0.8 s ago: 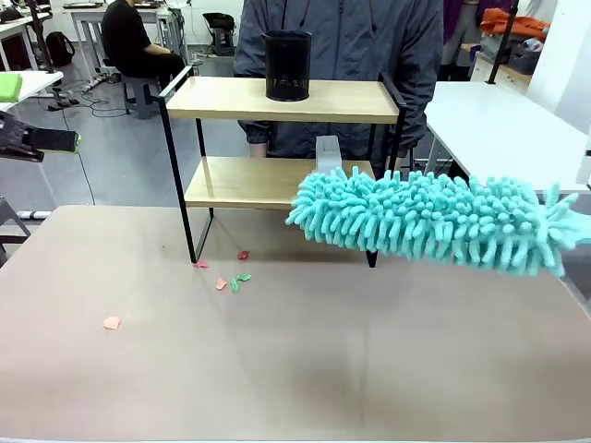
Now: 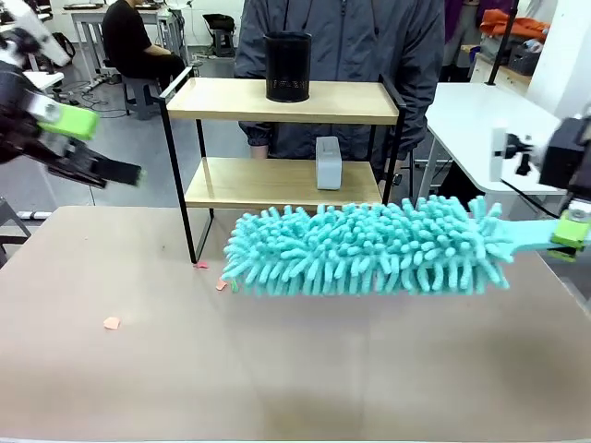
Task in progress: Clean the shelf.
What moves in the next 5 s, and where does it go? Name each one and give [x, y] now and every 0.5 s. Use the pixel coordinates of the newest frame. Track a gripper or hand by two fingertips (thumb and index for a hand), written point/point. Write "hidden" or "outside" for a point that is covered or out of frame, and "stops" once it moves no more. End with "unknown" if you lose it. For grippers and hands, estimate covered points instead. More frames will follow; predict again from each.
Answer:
turquoise microfiber duster: [397, 247] [378, 304] [376, 304] [376, 288] [377, 279] [374, 280] [374, 280] [373, 281] [350, 250] [263, 154] [132, 80]
hand on the right: [389, 180]/[392, 189] [388, 182]/[392, 191] [388, 183]/[392, 192] [388, 183]/[392, 192] [388, 183]/[392, 192] [388, 183]/[392, 192] [388, 183]/[392, 192] [388, 183]/[392, 192] [387, 183]/[391, 192] [384, 185]/[387, 195] [379, 189]/[382, 200]
robot's left gripper: [104, 136]/[149, 179] [189, 186]/[224, 227] [232, 222]/[255, 259] [269, 269]/[279, 303] [259, 285]/[273, 320] [275, 314]/[276, 318] [267, 323]/[271, 333] [268, 325]/[270, 330] [260, 310]/[262, 315] [164, 205]/[172, 212] [68, 105]/[75, 114]
robot's right gripper: [558, 253]/[560, 243] [538, 281]/[540, 273] [546, 277]/[549, 268] [554, 265]/[559, 256] [539, 265]/[542, 257] [538, 265]/[542, 257] [538, 265]/[542, 256] [533, 273]/[548, 243] [540, 265]/[561, 226] [582, 214]/outside [572, 191]/outside

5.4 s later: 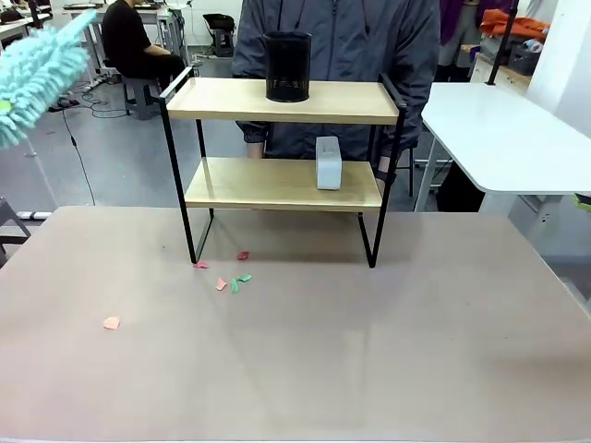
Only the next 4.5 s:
turquoise microfiber duster: [35, 78] [83, 149] [83, 150] [84, 150] [85, 147] [91, 127] [120, 54] [212, 43] [219, 44] [225, 44]
hand on the left: [260, 171]/[254, 180] [232, 174]/[223, 183] [113, 97]/[115, 113] [132, 114]/[119, 115] [132, 111]/[118, 112] [141, 108]/[129, 109] [175, 98]/[171, 105] [234, 113]/[236, 121] [240, 113]/[244, 121] [246, 113]/[250, 122]
hand on the right: [377, 188]/[380, 199] [374, 187]/[377, 198] [373, 186]/[376, 197] [371, 186]/[374, 197] [371, 186]/[374, 197] [370, 184]/[373, 196] [364, 179]/[366, 191] [352, 176]/[355, 187] stops
robot's left gripper: [14, 112]/[18, 121] [81, 163]/[83, 171] [81, 164]/[82, 172] [81, 163]/[82, 171] [76, 153]/[81, 182] [72, 151]/[78, 188] [105, 180]/[113, 232] [149, 194]/[155, 248] stops
robot's right gripper: [575, 198]/outside [580, 198]/outside [580, 198]/outside [580, 198]/outside [580, 198]/outside [580, 198]/outside [554, 205]/outside [401, 268]/[404, 216] stops

